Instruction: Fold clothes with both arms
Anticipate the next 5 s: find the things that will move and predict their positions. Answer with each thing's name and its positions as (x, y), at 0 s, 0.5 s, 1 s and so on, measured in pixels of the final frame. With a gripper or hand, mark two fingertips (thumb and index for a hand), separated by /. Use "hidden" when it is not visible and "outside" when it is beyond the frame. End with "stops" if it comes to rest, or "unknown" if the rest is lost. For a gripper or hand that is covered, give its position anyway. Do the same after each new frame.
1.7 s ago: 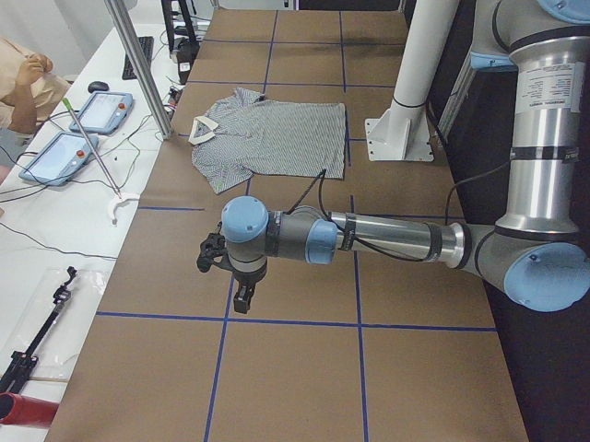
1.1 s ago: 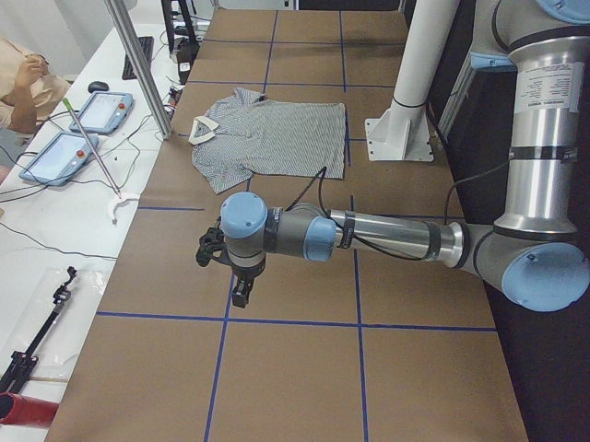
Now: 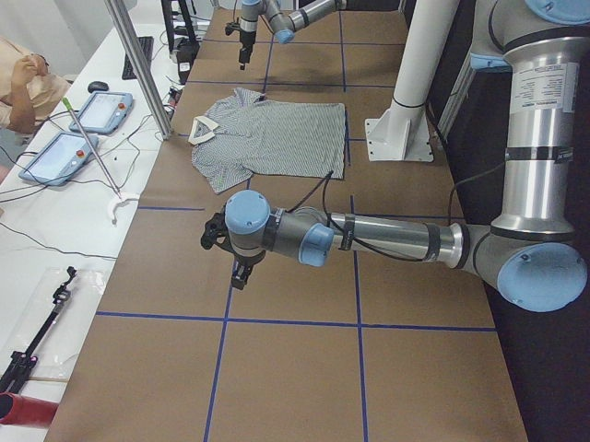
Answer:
robot's left gripper: (244, 282)/(258, 253) (242, 280)/(257, 251) (244, 282)/(259, 253) (244, 283)/(259, 255) (244, 284)/(259, 255) (244, 283)/(259, 255) (243, 283)/(258, 254) (242, 281)/(258, 253) (233, 252)/(246, 226) (224, 209)/(232, 187) (223, 198)/(227, 179)
robot's right gripper: (244, 71)/(249, 65) (237, 87)/(242, 83) (238, 91)/(242, 86) (237, 92)/(241, 88) (236, 90)/(237, 90) (235, 90)/(235, 90) (244, 105)/(244, 105) (233, 115)/(233, 115) (226, 112)/(227, 110) (231, 100)/(237, 93) (252, 82)/(256, 76)

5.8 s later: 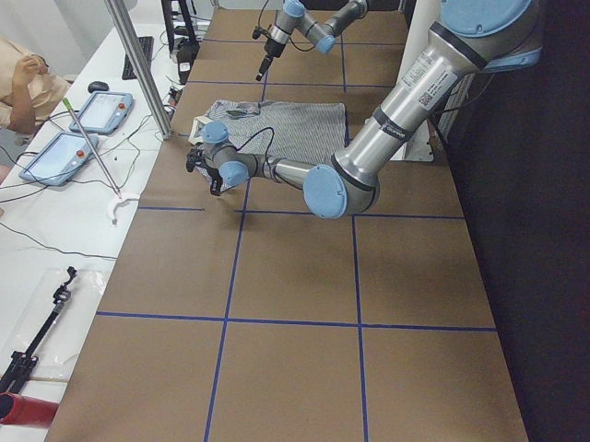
human hand on the right: (41, 60)/(43, 72) (41, 60)/(43, 71) (40, 60)/(43, 70) (36, 56)/(40, 55) (34, 54)/(38, 49) stops
robot's left gripper: (218, 196)/(221, 185) (217, 197)/(220, 187) (219, 191)/(219, 191) (218, 171)/(218, 171) (229, 153)/(229, 153) (223, 152)/(223, 152) (219, 141)/(220, 137) (228, 134)/(236, 115) (243, 126)/(250, 104) (255, 142)/(262, 119) (259, 159)/(266, 136)
robot's right gripper: (258, 82)/(262, 77) (259, 85)/(263, 79) (260, 86)/(263, 80) (260, 86)/(263, 80) (260, 86)/(264, 80) (260, 87)/(264, 81) (260, 85)/(264, 80) (262, 83)/(265, 78) (270, 78)/(273, 74) (296, 81)/(301, 74) (321, 99)/(330, 93)

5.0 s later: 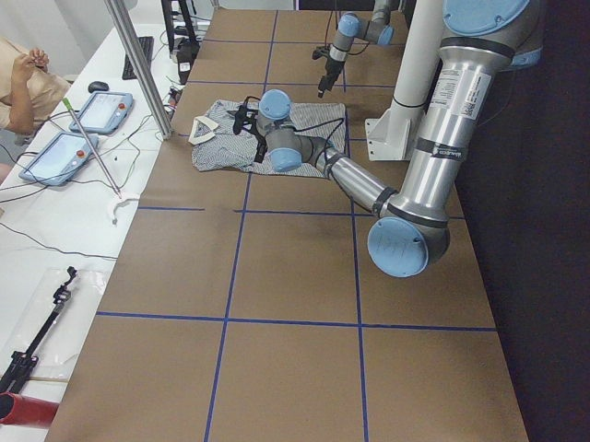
striped polo shirt: (270, 138) (270, 138) (270, 138) (270, 138) (270, 138) (270, 138) (270, 138) (270, 138) (270, 138) (272, 136) (282, 132)
human hand on the right: (31, 53)/(36, 49) (29, 53)/(34, 48) (27, 52)/(32, 47) (26, 51)/(31, 46) (26, 51)/(31, 45) (25, 50)/(30, 45) (23, 49)/(28, 44) stops
robot's left gripper: (259, 159)/(266, 136) (260, 163)/(267, 140) (260, 163)/(267, 140) (260, 162)/(267, 140) (266, 158)/(271, 135) (308, 164)/(305, 142) (334, 179)/(329, 163) (341, 182)/(338, 170) (341, 180)/(340, 176) (344, 162)/(344, 162) (360, 140)/(360, 140)
robot's right gripper: (320, 99)/(329, 92) (333, 107)/(342, 101) (335, 109)/(343, 103) (339, 109)/(343, 106) (343, 105)/(343, 105) (344, 103)/(344, 103) (344, 103)/(344, 103) (344, 103)/(344, 103) (344, 103)/(344, 103) (346, 100)/(346, 100) (355, 84)/(356, 84)

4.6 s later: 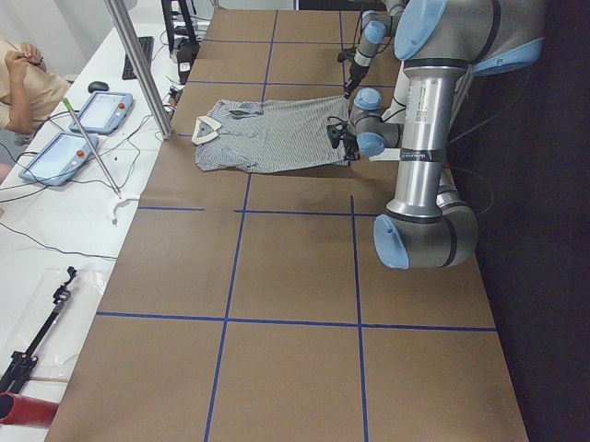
striped polo shirt: (272, 135) (284, 132) (275, 134) (264, 136) (257, 137) stops
robot's left gripper: (346, 159)/(346, 159) (360, 139)/(360, 139) (314, 138)/(314, 138) (259, 152)/(259, 152) (230, 161)/(230, 160) (224, 169)/(224, 168) (225, 170)/(225, 170) (224, 169)/(224, 166) stops
robot's right gripper: (347, 99)/(347, 99) (355, 82)/(355, 82) (319, 86)/(319, 86) (275, 91)/(275, 91) (247, 94)/(247, 94) (241, 99)/(242, 99) (240, 101)/(240, 100) (237, 102)/(241, 100) (249, 96)/(253, 94) (274, 101)/(281, 98) (280, 101)/(287, 99)

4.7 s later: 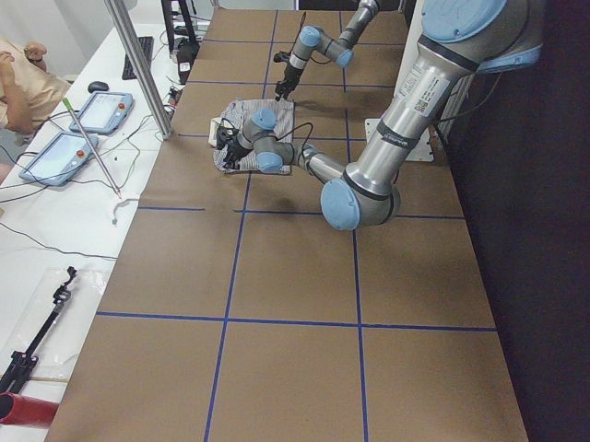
striped polo shirt: (254, 136) (254, 136) (254, 136) (254, 136) (279, 126) (304, 115) (309, 116) (314, 118) (319, 119) stops
human hand on the left: (9, 52)/(15, 56) (13, 54)/(19, 58) (16, 55)/(23, 59) (20, 56)/(27, 61) (19, 56)/(26, 61) (18, 56)/(25, 61) (20, 56)/(27, 60) stops
robot's left gripper: (226, 168)/(226, 162) (227, 168)/(227, 162) (227, 168)/(227, 162) (227, 168)/(227, 161) (227, 168)/(227, 161) (229, 164)/(229, 156) (243, 153)/(243, 145) (282, 146)/(281, 136) (312, 156)/(308, 144) (319, 162)/(316, 150) (317, 162)/(313, 152)
robot's right gripper: (278, 102)/(285, 100) (282, 101)/(289, 98) (288, 104)/(295, 101) (293, 104)/(296, 103) (304, 99)/(304, 99) (355, 94)/(355, 94) (378, 96)/(381, 93) (330, 85)/(339, 83) (308, 81)/(318, 80) stops

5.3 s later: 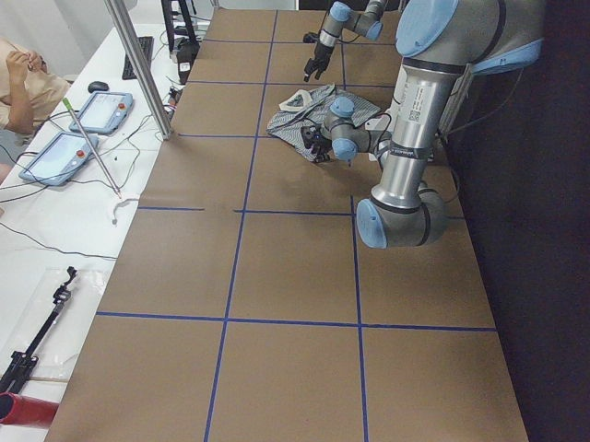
striped polo shirt: (319, 119) (319, 119) (307, 129) (293, 140) (285, 143) (278, 146) (272, 148) stops
human hand on the right: (28, 56)/(32, 52) (24, 53)/(30, 48) (15, 39)/(16, 33) (5, 24)/(1, 17) (5, 24)/(0, 18) (5, 26)/(0, 19) (6, 28)/(3, 22) (16, 38)/(16, 31) (26, 47)/(29, 41) (34, 53)/(40, 48) (31, 48)/(37, 41)
robot's left gripper: (316, 163)/(313, 153) (312, 158)/(312, 158) (289, 159)/(289, 158) (237, 161)/(237, 160) (210, 157)/(210, 156) (225, 160)/(226, 151) (231, 163)/(232, 152) stops
robot's right gripper: (306, 83)/(316, 81) (306, 83)/(316, 81) (306, 83)/(316, 81) (306, 80)/(316, 79) (305, 80)/(315, 79) (304, 98)/(314, 97) (317, 123)/(322, 115) (325, 129)/(324, 117) (326, 132)/(323, 119) (323, 132)/(319, 118) (321, 133)/(317, 119)

